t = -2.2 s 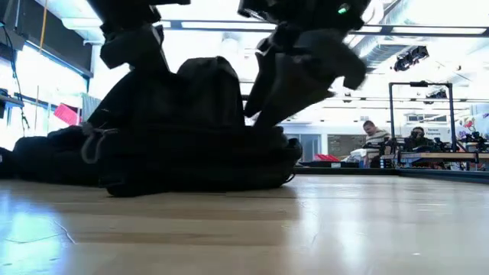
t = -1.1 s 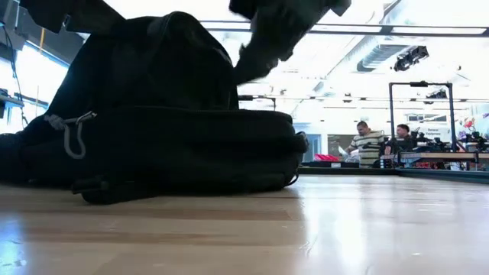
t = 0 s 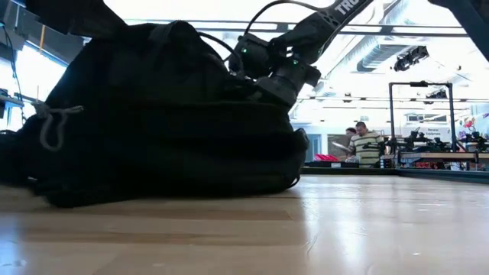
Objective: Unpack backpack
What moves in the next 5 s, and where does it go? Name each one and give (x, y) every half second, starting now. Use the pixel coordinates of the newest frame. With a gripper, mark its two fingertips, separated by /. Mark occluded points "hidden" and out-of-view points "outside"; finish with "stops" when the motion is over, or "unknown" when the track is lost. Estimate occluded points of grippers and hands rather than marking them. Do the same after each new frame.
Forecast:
black power bank with white cable: hidden hidden hidden hidden hidden (286, 43) (335, 93) hidden hidden (301, 170) hidden
robot's left gripper: (145, 39)/(145, 39) (148, 60)/(148, 60) (149, 60)/(149, 60) (148, 63)/(148, 63) stops
robot's right gripper: (238, 159)/(232, 173) (216, 130)/(207, 157) (210, 138)/(202, 163) (215, 149)/(215, 150) (221, 51)/(221, 53) (329, 30)/(329, 30) (323, 124)/(324, 125) (298, 164)/(300, 165) (283, 151)/(294, 161) (310, 157)/(325, 162) (295, 172)/(305, 176)

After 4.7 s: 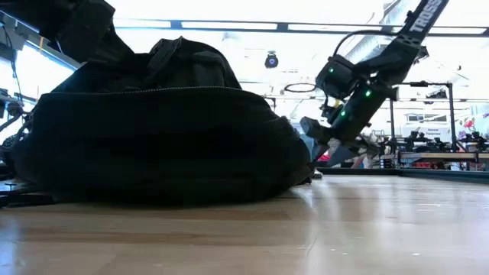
black backpack: (157, 128) (157, 128) (157, 128) (157, 128) (157, 128) (159, 132) (155, 132) (151, 134) (146, 132) stops
black power bank with white cable: (301, 170) hidden hidden hidden hidden hidden hidden hidden (278, 170) stops
robot's right gripper: (311, 163)/(325, 167) (289, 157)/(296, 162) (313, 145)/(317, 150) (302, 21)/(296, 35) (211, 121)/(211, 119) (210, 176)/(199, 161) (188, 146)/(188, 123) (192, 181)/(187, 155) (189, 179)/(190, 166) (199, 165)/(199, 165) (193, 128)/(193, 128)

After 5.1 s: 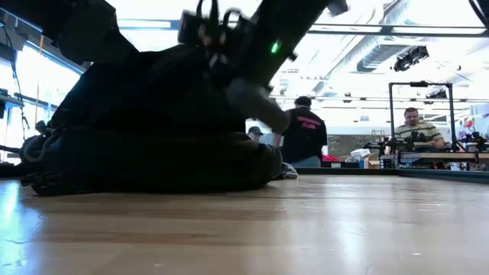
black backpack: (149, 130) (149, 122) (146, 117) (148, 117) (183, 120) (195, 125) (191, 130) (180, 128) (180, 132) (175, 132) (178, 126)
robot's left gripper: (153, 64)/(153, 64) (162, 14)/(162, 14) (158, 9)/(158, 9) (154, 15)/(154, 15) (159, 37)/(159, 37) (154, 60)/(154, 60) stops
robot's right gripper: (197, 138)/(197, 138) (200, 156)/(200, 143) (208, 185)/(204, 166) (207, 181)/(207, 180) (226, 98)/(226, 98) outside (236, 88)/(232, 88) (220, 178)/(215, 168) (241, 187)/(238, 173) (243, 195)/(242, 187) (233, 160)/(233, 160)

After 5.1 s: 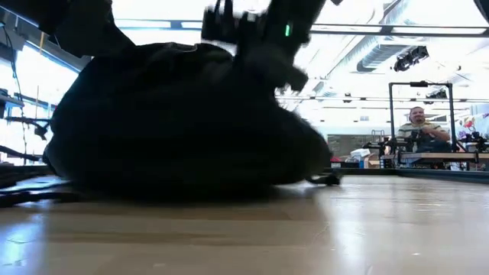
black backpack: (180, 125) (168, 123) (157, 121) (144, 128) (128, 141) (117, 146) (118, 145) (152, 116) (186, 94) (136, 112) (102, 135)
white mesh pouch with green trim: hidden hidden (187, 42) (219, 42) (294, 28) (332, 55) (357, 125) (379, 156) (383, 164) stops
robot's left gripper: (150, 58)/(150, 58) (151, 58)/(151, 58) (156, 57)/(156, 57) (156, 66)/(156, 66) (133, 85)/(133, 85) (109, 92)/(109, 92) (110, 84)/(110, 84) (130, 51)/(130, 51) outside (71, 9)/(71, 9) (81, 76)/(81, 76)
robot's right gripper: (223, 132)/(223, 132) (250, 30)/(250, 30) outside outside outside outside (357, 91)/(357, 91) (392, 138)/(390, 133) (349, 104)/(351, 98) (314, 124)/(312, 121) (238, 175)/(241, 170)

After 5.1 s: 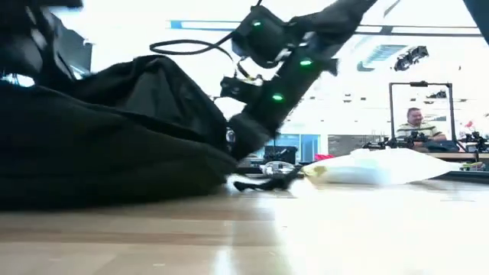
black backpack: (96, 139) (99, 142) (115, 132) (134, 136) (130, 137) (111, 136) (99, 136) (98, 139) stops
robot's left gripper: (87, 90)/(87, 90) (81, 112)/(81, 118) (86, 82)/(94, 89) outside outside outside outside outside outside outside outside
robot's right gripper: (225, 162)/(231, 158) (236, 119)/(242, 117) (304, 98)/(304, 89) (361, 74)/(359, 65) (232, 146)/(234, 141) (155, 155)/(162, 153) (203, 87)/(202, 88) (273, 54)/(267, 58) outside (402, 26)/(392, 27) (357, 138)/(353, 133)

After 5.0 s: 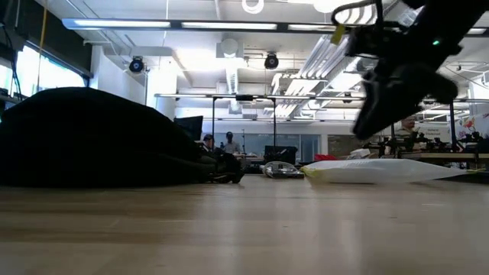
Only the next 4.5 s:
white mesh pouch with green trim: (384, 170) (384, 170) (384, 171) (385, 172) (391, 172) (391, 172) (391, 172) (391, 172) (390, 171) (396, 161)
robot's left gripper: outside (207, 40)/(215, 34) (232, 100)/(241, 99) (225, 112)/(233, 114) (219, 112)/(227, 117) (224, 109)/(233, 114) stops
robot's right gripper: (357, 138)/(353, 133) (318, 162)/(315, 150) (320, 175)/(317, 158) (325, 181)/(325, 176) (327, 131)/(327, 131) (336, 102)/(336, 102) (326, 133)/(324, 127) (333, 154)/(327, 136) (354, 181)/(348, 159) (366, 157)/(366, 156)

